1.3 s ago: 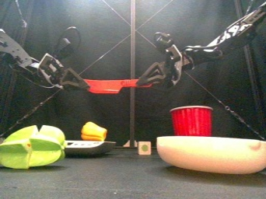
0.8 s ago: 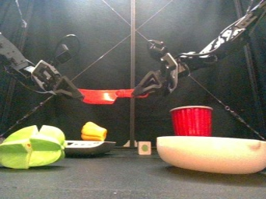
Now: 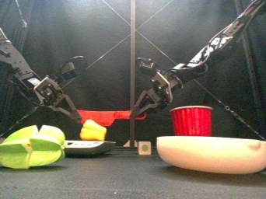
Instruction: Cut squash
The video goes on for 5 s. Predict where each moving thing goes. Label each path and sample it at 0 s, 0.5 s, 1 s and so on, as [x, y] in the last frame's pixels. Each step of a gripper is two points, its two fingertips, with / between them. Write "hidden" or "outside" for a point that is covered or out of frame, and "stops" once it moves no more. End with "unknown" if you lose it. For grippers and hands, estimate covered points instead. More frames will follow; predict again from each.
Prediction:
red plastic knife: [107, 117] [102, 105] [98, 98] [101, 107] [104, 111] [104, 113] [103, 114] [104, 116] [106, 121] [105, 123] [104, 126]
left gripper: [80, 120]/[81, 118] [72, 107]/[74, 105] [66, 99]/[68, 97] [69, 109]/[70, 107] [71, 114]/[72, 112] [72, 115]/[73, 113] [72, 116]/[74, 113] [74, 118]/[75, 116] [75, 123]/[77, 121] [75, 125]/[77, 122] [75, 127]/[76, 125]
right gripper: [130, 118]/[131, 116] [127, 109]/[129, 107] [125, 102]/[127, 100] [127, 110]/[128, 107] [128, 114]/[130, 112] [128, 116]/[130, 114] [127, 117]/[129, 115] [128, 120]/[129, 118] [130, 124]/[131, 122] [128, 127]/[130, 125] [127, 130]/[129, 128]

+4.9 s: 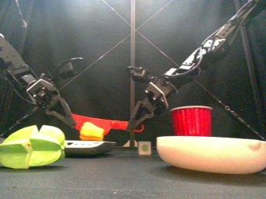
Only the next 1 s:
red plastic knife: [104, 125] [104, 129] [105, 132]
yellow toy squash: [91, 133] [86, 139] [82, 143]
left gripper: [75, 126]/[76, 124] [73, 131]/[75, 128] [72, 134]/[74, 132]
right gripper: [127, 130]/[129, 128] [128, 133]/[129, 131] [128, 136]/[130, 134]

